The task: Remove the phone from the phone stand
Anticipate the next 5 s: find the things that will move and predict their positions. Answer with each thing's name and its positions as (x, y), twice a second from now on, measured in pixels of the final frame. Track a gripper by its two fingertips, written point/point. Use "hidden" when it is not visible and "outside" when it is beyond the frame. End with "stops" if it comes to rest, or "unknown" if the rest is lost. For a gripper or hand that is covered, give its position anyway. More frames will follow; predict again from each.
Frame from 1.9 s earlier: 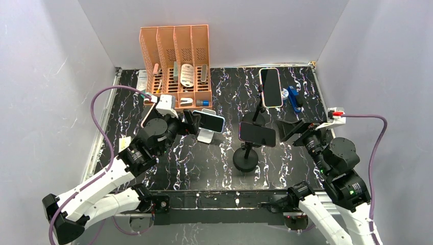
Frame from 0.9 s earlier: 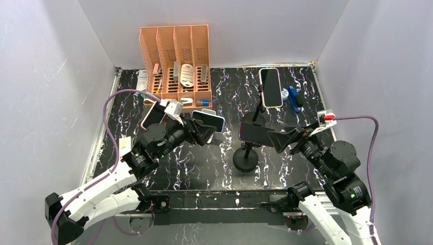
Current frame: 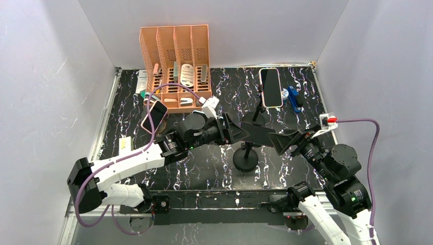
black phone with purple edge: (257, 135) (257, 135) (257, 135) (256, 137) (256, 138) (245, 137) (234, 136) (228, 136) stops
black round-base phone stand: (247, 150) (247, 150) (246, 150) (246, 150) (245, 151) (236, 150) (227, 148) (223, 148) stops
robot's left gripper: (239, 134)/(248, 133) (242, 134)/(250, 133) (246, 135)/(250, 134) (249, 135)/(250, 135) (246, 137)/(248, 136) (234, 135)/(235, 135) (222, 135)/(223, 135) (217, 134)/(218, 134) stops
robot's right gripper: (268, 132)/(283, 129) (268, 133)/(282, 130) (268, 134)/(282, 131) (267, 133)/(282, 131) (264, 132)/(280, 129) (255, 131)/(271, 123) (245, 121)/(260, 113) (227, 121)/(243, 107) (230, 135)/(243, 117) (231, 150)/(241, 130) (231, 149)/(240, 130)

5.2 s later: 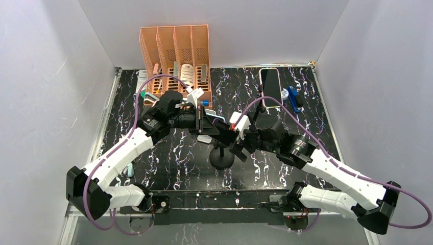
robot's left gripper: (217, 133)/(218, 133) (217, 132)/(218, 132) (217, 132)/(218, 132) (210, 133)/(218, 132) (197, 126)/(206, 126) (210, 136)/(219, 137) (219, 142)/(227, 141) (226, 141)/(232, 140) (228, 141)/(232, 141) (226, 143)/(229, 142) (221, 144)/(225, 144)
robot's right gripper: (229, 150)/(239, 131) (228, 146)/(238, 128) (226, 146)/(235, 130) (228, 148)/(237, 133) (227, 148)/(239, 137) (228, 147)/(241, 137) (229, 149)/(242, 138) (230, 149)/(242, 139) (230, 150)/(243, 139) (228, 157)/(241, 144) (233, 147)/(249, 138)

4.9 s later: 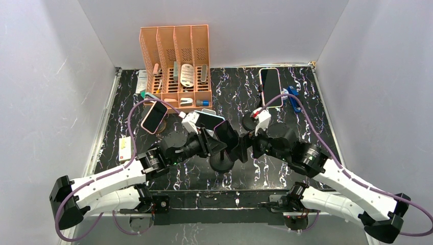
black phone with purple edge: (229, 137) (222, 137) stops
robot's left gripper: (222, 144)/(225, 144) (215, 145)/(219, 145) (214, 145)/(218, 145) (215, 145)/(218, 145) (215, 145)/(218, 145) (214, 146)/(218, 146) (211, 147)/(219, 148) (217, 146)/(221, 147) stops
robot's right gripper: (232, 150)/(248, 140) (227, 142)/(243, 132) (224, 152)/(237, 139) (218, 154)/(232, 139) (217, 152)/(230, 139) (217, 152)/(230, 140) (219, 151)/(231, 140) (218, 152)/(231, 140) (218, 153)/(232, 139) (219, 151)/(234, 137) (218, 149)/(232, 136)

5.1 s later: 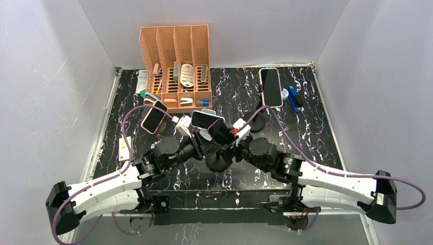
robot's left gripper: (218, 145)/(221, 145) (215, 146)/(221, 146) (216, 145)/(221, 146) (217, 146)/(219, 146) (214, 147)/(216, 147) (212, 146)/(215, 147) (211, 146)/(214, 147) (211, 146)/(213, 147) (214, 146)/(217, 147) (215, 146)/(218, 146) (208, 147)/(218, 148)
robot's right gripper: (218, 149)/(231, 137) (218, 149)/(231, 137) (218, 150)/(230, 138) (218, 149)/(231, 138) (217, 151)/(230, 140) (217, 151)/(230, 141) (217, 151)/(229, 142) (218, 154)/(230, 144) (219, 156)/(230, 146) (221, 158)/(230, 147) (225, 155)/(233, 142)

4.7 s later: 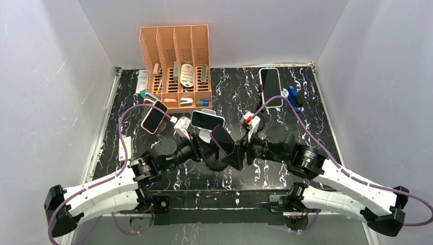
black phone with purple edge: (223, 141) (224, 132) (220, 119) (213, 105) (212, 103) (212, 103) (211, 105) (186, 119) (176, 145) (180, 162) (187, 164)
robot's left gripper: (214, 146)/(218, 147) (203, 144)/(214, 146) (182, 119)/(192, 121) (196, 112)/(209, 114) (203, 108)/(209, 108) (208, 108)/(211, 108) (208, 107)/(209, 107) (188, 110)/(189, 110) (167, 141)/(169, 141) (181, 158)/(183, 158) (188, 160)/(189, 160)
robot's right gripper: (222, 159)/(231, 147) (225, 153)/(235, 140) (216, 134)/(228, 120) (207, 123)/(220, 110) (206, 122)/(220, 110) (206, 122)/(220, 110) (204, 124)/(218, 112) (204, 137)/(216, 121) (226, 152)/(236, 136) (224, 156)/(233, 141) (223, 158)/(232, 143)

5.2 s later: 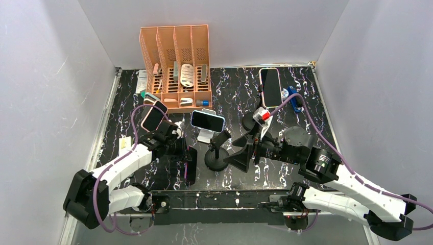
robot's left gripper: (190, 160)/(191, 159) (189, 159)/(191, 159) (185, 158)/(189, 157) (182, 157)/(187, 156) (181, 160)/(197, 161) (182, 161)/(199, 164) (196, 166)/(197, 166) (203, 168)/(204, 169) (200, 164)/(201, 164) (198, 162)/(199, 162) (185, 138)/(200, 140)
robot's right gripper: (224, 158)/(232, 143) (223, 159)/(232, 144) (223, 159)/(232, 144) (225, 159)/(234, 145) (227, 156)/(237, 143) (228, 157)/(238, 143) (229, 157)/(240, 143) (229, 157)/(240, 144) (229, 157)/(240, 144) (229, 157)/(239, 144) (227, 150)/(241, 139)

